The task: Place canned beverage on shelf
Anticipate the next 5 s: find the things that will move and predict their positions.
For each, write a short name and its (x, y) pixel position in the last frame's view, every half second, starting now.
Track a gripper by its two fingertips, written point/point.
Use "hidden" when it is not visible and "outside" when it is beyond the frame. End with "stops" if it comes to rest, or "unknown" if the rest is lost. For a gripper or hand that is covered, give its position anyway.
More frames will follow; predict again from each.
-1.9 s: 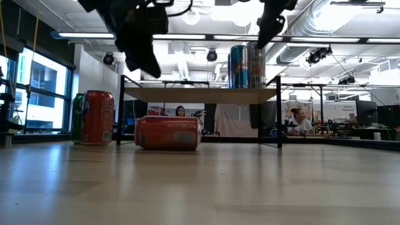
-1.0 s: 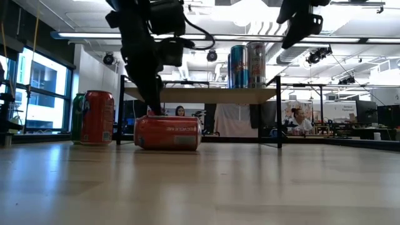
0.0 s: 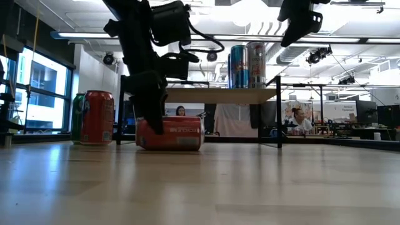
orange Fanta can: (169, 133) (169, 86) (169, 39) (102, 115) (73, 131) (75, 131) (78, 131) (77, 130) (84, 126) (127, 40) (157, 12)
robot's left gripper: (163, 129)/(161, 132) (159, 120)/(157, 119) (162, 42)/(160, 34) (162, 30)/(160, 24) (137, 40)/(134, 34) (84, 86)/(66, 75) (81, 117)/(58, 114) (82, 133)/(59, 135) (77, 144)/(57, 148) (126, 61)/(119, 54) (161, 29)/(157, 23)
robot's right gripper: (279, 23)/(282, 47) (274, 9)/(276, 36) outside/(237, 7) outside outside outside/(226, 2) outside/(227, 5) outside/(228, 6) outside/(229, 8) outside/(228, 7) outside/(206, 2)

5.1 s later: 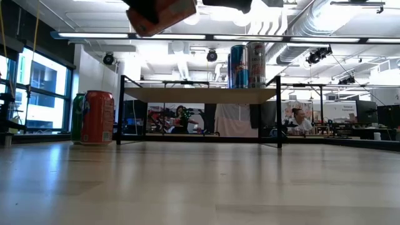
orange Fanta can: (162, 11) (165, 8) (168, 6) (169, 7) (175, 7) (176, 7) (179, 11) (182, 13) (192, 24) (219, 27) (234, 33)
robot's left gripper: (163, 31)/(159, 24) (167, 28)/(163, 21) (170, 26)/(167, 20) (170, 26)/(167, 22) (174, 29)/(171, 24) (177, 27)/(175, 23) (180, 29)/(178, 24) (183, 32)/(181, 26) (172, 33)/(167, 27) (149, 27)/(151, 15) (157, 13)/outside
robot's right gripper: outside/(203, 3) outside/(203, 5) outside/(201, 4) outside/(204, 9) outside/(203, 14) outside/(195, 18) outside/(192, 14) outside/(189, 15) (187, 3)/(196, 23) (211, 9)/(220, 25) (226, 16)/(233, 31)

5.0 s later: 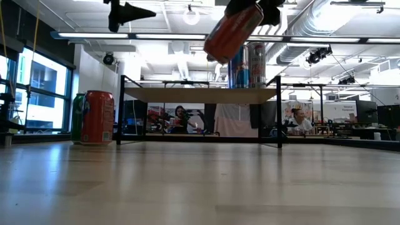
orange Fanta can: (234, 33) (254, 34) (267, 22) (264, 6) hidden hidden hidden hidden hidden hidden (176, 59)
robot's left gripper: (157, 13)/outside (161, 8)/outside (160, 8)/outside outside outside outside outside outside outside (170, 19)/(177, 7) (177, 59)/(189, 54)
robot's right gripper: (226, 16)/(233, 31) (243, 21)/(248, 35) (273, 16)/(274, 31) outside outside outside outside outside outside outside outside

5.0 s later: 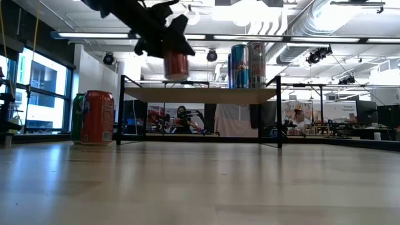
robot's left gripper: (177, 59)/(189, 54) (181, 65)/(192, 61) (180, 69)/(192, 66) (179, 70)/(190, 67) (179, 70)/(190, 67) (177, 70)/(191, 68) (171, 63)/(188, 58) (172, 56)/(189, 47) (164, 53)/(184, 44) (155, 51)/(180, 40) (165, 55)/(191, 46)

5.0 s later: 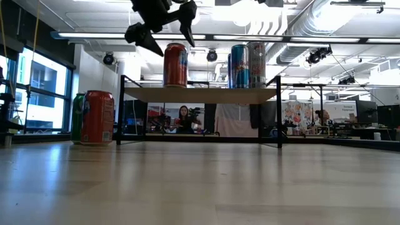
orange Fanta can: (175, 66) (175, 66) (175, 66) (173, 65) (180, 58) (201, 51) (197, 57) (194, 63) (192, 64) stops
robot's left gripper: (165, 55)/(191, 46) (163, 59)/(190, 52) (163, 65)/(188, 60) (167, 64)/(182, 62) (180, 52)/(194, 49) (203, 48)/(211, 39) (200, 54)/(202, 45) (197, 61)/(198, 55) (193, 64)/(198, 60) stops

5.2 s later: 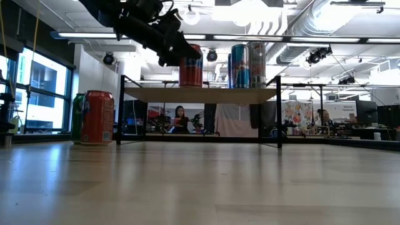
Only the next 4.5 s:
robot's left gripper: (193, 66)/(199, 58) (188, 64)/(196, 54) (182, 49)/(189, 37) (181, 25)/(186, 4) (179, 25)/outside (171, 56)/(194, 46) (180, 67)/(206, 60) (184, 78)/(210, 72) (182, 79)/(207, 72) (185, 78)/(201, 74)

